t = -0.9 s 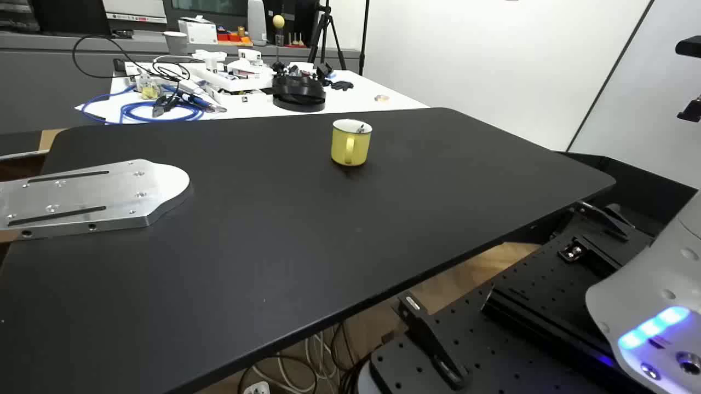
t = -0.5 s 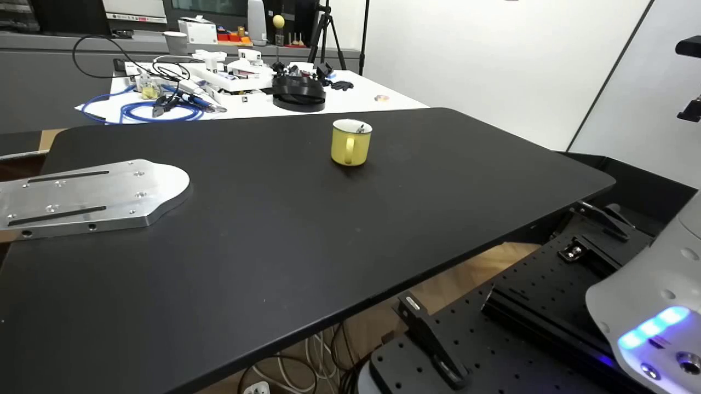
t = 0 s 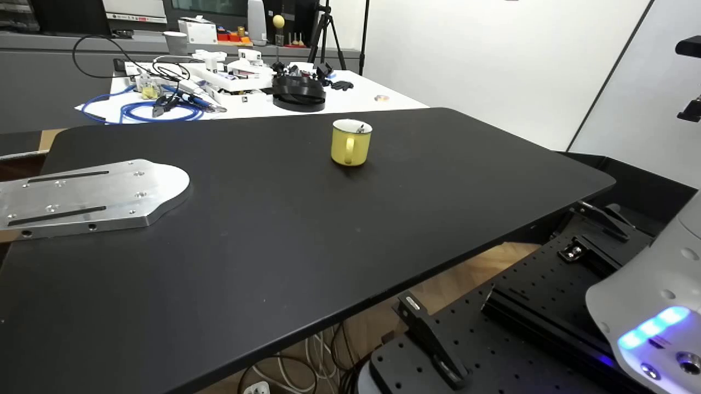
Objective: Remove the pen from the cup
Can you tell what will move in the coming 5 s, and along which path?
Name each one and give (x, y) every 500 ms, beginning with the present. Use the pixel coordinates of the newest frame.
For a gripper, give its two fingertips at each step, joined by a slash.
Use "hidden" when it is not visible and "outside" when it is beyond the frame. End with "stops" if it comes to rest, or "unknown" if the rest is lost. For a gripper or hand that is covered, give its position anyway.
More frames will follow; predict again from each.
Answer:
gripper: outside outside outside (488, 16)/(455, 8) (448, 29)/(414, 23) (416, 42)/(377, 35) (394, 77)/(354, 70) (382, 96)/(344, 86) (384, 108)/(347, 98) (385, 118)/(348, 107) (385, 127)/(349, 116)

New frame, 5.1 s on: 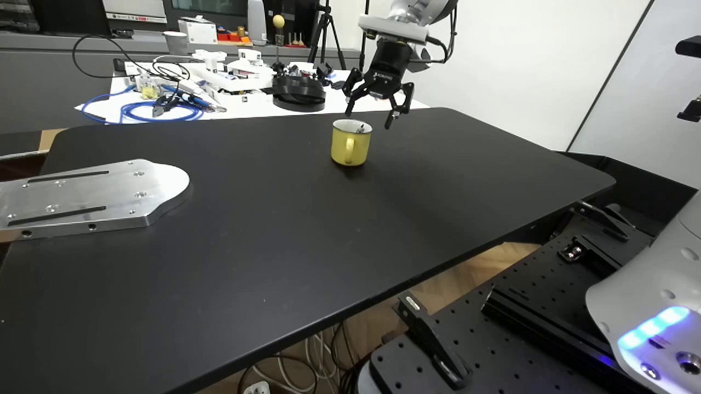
black and white pen: (356, 140) (356, 140) (356, 140) (358, 141) (356, 115) (372, 99) (401, 93) (418, 106) (429, 134) (446, 160) (447, 164)
gripper: (385, 128)/(349, 117) (381, 133)/(351, 123) (369, 136)/(358, 132) (363, 133)/(358, 131) (359, 114)/(354, 111) (359, 72)/(354, 69) (401, 84)/(396, 83) (420, 115)/(414, 114) (431, 144)/(426, 143) (448, 168)/(443, 167) (450, 169)/(433, 166)

